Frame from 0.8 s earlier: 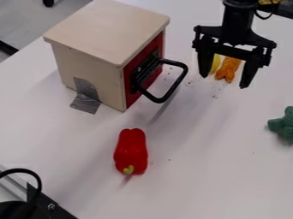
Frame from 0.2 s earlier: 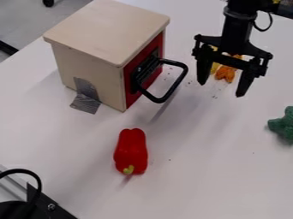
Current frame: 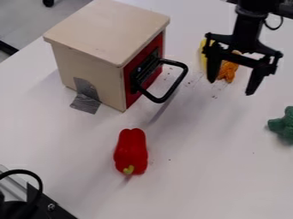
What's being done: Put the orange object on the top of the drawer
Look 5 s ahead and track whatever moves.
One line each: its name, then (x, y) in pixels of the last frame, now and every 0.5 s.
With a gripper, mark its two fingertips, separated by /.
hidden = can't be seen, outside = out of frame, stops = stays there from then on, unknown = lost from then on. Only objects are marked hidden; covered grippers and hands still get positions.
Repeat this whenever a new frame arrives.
orange toy shrimp: (229, 67) (229, 67) (229, 67) (229, 67) (229, 67) (229, 67) (230, 67) (233, 56) (225, 31) (194, 3) (160, 4)
black robot gripper: (212, 82)/(249, 95) (225, 70)/(259, 82) (217, 56)/(248, 67) (211, 60)/(242, 69) (216, 57)/(247, 66) (217, 60)/(248, 69) (217, 69)/(241, 77) (223, 62)/(240, 67) (215, 37)/(231, 42) (182, 7)/(199, 12) (147, 6)/(163, 11)

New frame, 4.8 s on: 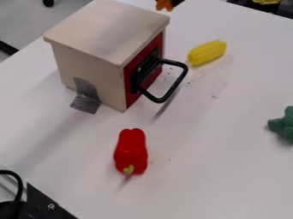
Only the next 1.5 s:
orange toy shrimp: (170, 0) (144, 11) (125, 21) (121, 28)
black robot gripper: (157, 1)/(174, 6) (130, 13)/(147, 19) (110, 21)/(130, 29) (102, 23)/(131, 32)

